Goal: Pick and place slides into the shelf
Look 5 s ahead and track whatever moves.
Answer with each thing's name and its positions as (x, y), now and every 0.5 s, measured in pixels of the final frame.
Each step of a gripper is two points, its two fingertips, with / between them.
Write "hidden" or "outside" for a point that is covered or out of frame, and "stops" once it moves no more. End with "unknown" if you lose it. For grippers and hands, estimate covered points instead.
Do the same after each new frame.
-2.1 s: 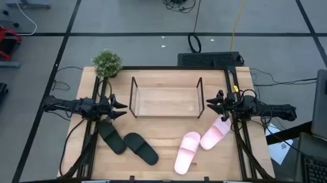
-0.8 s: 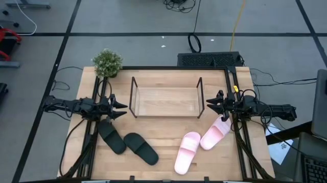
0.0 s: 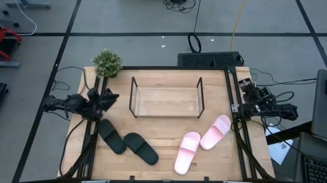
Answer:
robot's left gripper: (118, 95)/(115, 100) (103, 88)/(97, 91) (99, 86)/(95, 89) (97, 108)/(99, 110) (107, 120)/(109, 123) (103, 126)/(106, 129) (103, 137)/(106, 140) (106, 147)/(109, 151) (106, 146)/(110, 149) (105, 138)/(109, 141) (108, 132)/(112, 135)
robot's right gripper: (248, 91)/(246, 86) (249, 91)/(247, 86) (275, 97)/(272, 91) (250, 92)/(247, 85) (240, 88)/(239, 81) (239, 83)/(238, 76) (239, 80)/(238, 74) (236, 78)/(236, 72) stops

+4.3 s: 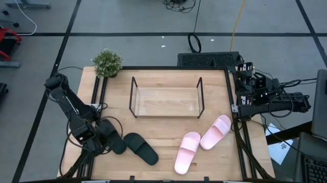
robot's left gripper: (103, 141)/(108, 144) (107, 132)/(112, 136) (108, 133)/(113, 136) (108, 133)/(113, 137) (108, 134)/(112, 137) (108, 134)/(113, 137) (108, 133)/(112, 137) (105, 131)/(110, 135) (107, 132)/(112, 135) (106, 132)/(111, 136) (103, 131)/(108, 135)

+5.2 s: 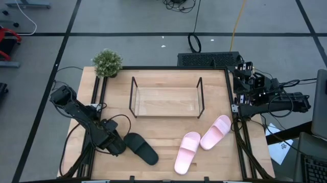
black slide sandal: (111, 136) (111, 136) (112, 137) (115, 138) (119, 143) (130, 129) (143, 109) (150, 97) (151, 91) (149, 91) (146, 94)
robot's left gripper: (103, 131)/(108, 134) (105, 131)/(107, 133) (106, 132)/(107, 133) (105, 131)/(105, 131) (112, 136)/(112, 136) (135, 125)/(135, 125) (143, 96)/(143, 96) (151, 87)/(151, 87) (149, 81)/(149, 81) (145, 84)/(145, 84) (142, 88)/(142, 88)
robot's right gripper: (234, 76)/(234, 70) (234, 76)/(234, 70) (234, 76)/(234, 70) (233, 76)/(234, 70) (232, 77)/(232, 71) (230, 71)/(231, 65) stops

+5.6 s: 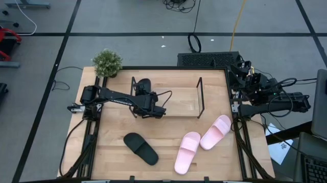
robot's left gripper: (141, 90)/(141, 90) (142, 91)/(142, 91) (141, 92)/(141, 92) (142, 92)/(142, 92) (142, 92)/(142, 92) (142, 92)/(142, 92) (142, 92)/(142, 92) (140, 93)/(140, 93) (139, 93)/(139, 94) (142, 93)/(142, 96) (141, 93)/(142, 96)

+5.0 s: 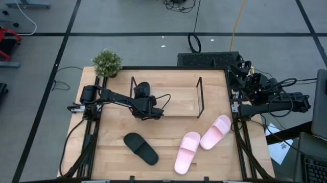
robot's left gripper: (141, 93)/(142, 96) (141, 93)/(142, 97) (142, 94)/(143, 98) (141, 95)/(142, 99) (142, 94)/(143, 99) (141, 95)/(142, 100) (150, 99)/(151, 105) (159, 109)/(159, 115) (148, 137)/(149, 143) (140, 155)/(142, 161) (124, 167)/(127, 172)
robot's right gripper: (229, 71)/(230, 66) (229, 71)/(230, 66) (228, 71)/(230, 66) (228, 71)/(229, 66) (228, 71)/(229, 66) (228, 71)/(229, 66) (225, 72)/(226, 67) (224, 72)/(225, 67) (222, 74)/(222, 69) (224, 85)/(222, 79) (221, 111)/(217, 105)

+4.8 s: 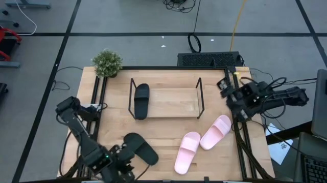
robot's left gripper: (131, 164)/(134, 169) (121, 166)/(125, 171) (134, 158)/(138, 162) (138, 159)/(142, 163) (146, 163)/(150, 168) (150, 158)/(153, 163) (143, 151)/(146, 155) stops
robot's right gripper: (226, 103)/(222, 97) (223, 119)/(219, 113) (227, 140)/(222, 132) (224, 137)/(219, 129) (222, 136)/(218, 128) (221, 137)/(217, 129) (221, 137)/(217, 129) (218, 134)/(214, 126) stops

